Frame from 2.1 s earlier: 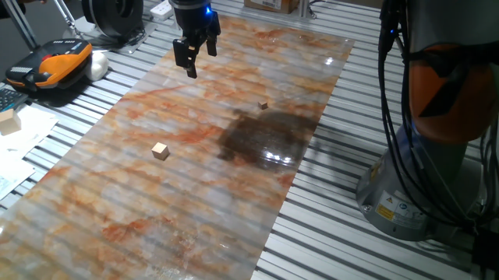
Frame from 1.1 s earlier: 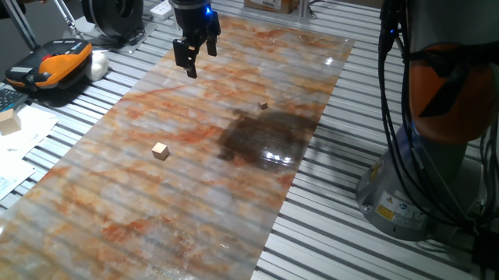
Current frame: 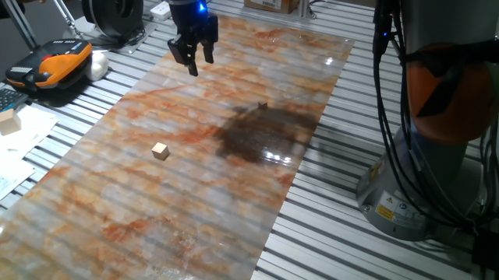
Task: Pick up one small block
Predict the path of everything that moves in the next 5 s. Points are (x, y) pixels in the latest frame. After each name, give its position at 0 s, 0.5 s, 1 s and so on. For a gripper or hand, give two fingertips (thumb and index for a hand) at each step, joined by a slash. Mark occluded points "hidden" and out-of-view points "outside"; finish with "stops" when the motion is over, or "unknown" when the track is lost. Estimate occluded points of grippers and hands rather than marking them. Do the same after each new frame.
gripper: (194, 74)/(210, 61) (198, 71)/(204, 67) (200, 68)/(200, 68) (197, 69)/(197, 69) (193, 71)/(193, 71) (188, 75)/(188, 75) (182, 79)/(182, 79) (181, 81)/(181, 81) (179, 85)/(179, 85) (178, 87)/(178, 87) (177, 90)/(177, 90)

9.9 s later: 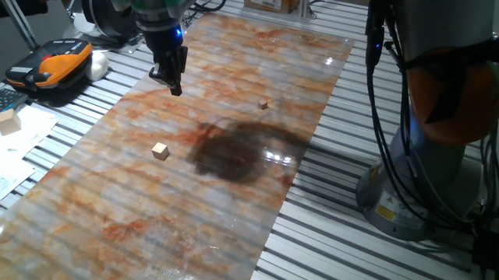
human hand: outside outside outside outside outside outside (46, 0)/(41, 2) (50, 0)/(45, 3) (55, 0)/(50, 4) (60, 1)/(56, 5) (62, 2)/(57, 7)
gripper: (177, 93)/(177, 93) (174, 92)/(174, 92) (170, 92)/(170, 92) (161, 91)/(161, 91) (155, 92)/(155, 92) (146, 93)/(146, 93) (143, 93)/(143, 93) (141, 95)/(141, 95) (145, 97)/(145, 97) (151, 106)/(151, 106) (153, 112)/(153, 112)

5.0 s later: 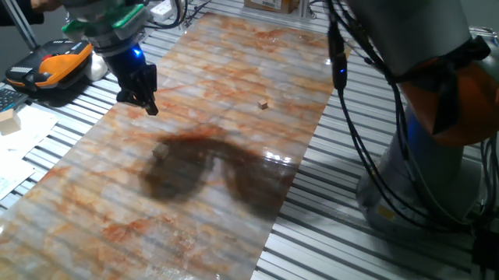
gripper: (153, 112)/(153, 112) (155, 113)/(155, 113) (157, 117)/(157, 117) (157, 122)/(157, 122) (156, 125)/(156, 125) (154, 126)/(154, 126) (152, 128)/(152, 128) (152, 131)/(152, 131) stops

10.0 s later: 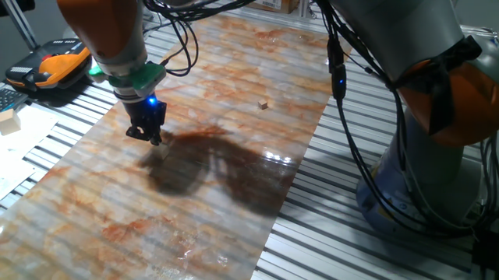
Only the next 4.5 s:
gripper: (155, 142)/(156, 141) (151, 146)/(158, 139) (149, 148)/(159, 137) (150, 149)/(161, 136) (152, 152)/(163, 140) (154, 155)/(165, 142) (157, 154)/(164, 145) (157, 154)/(163, 146) (159, 152)/(165, 145) (158, 146)/(164, 139)

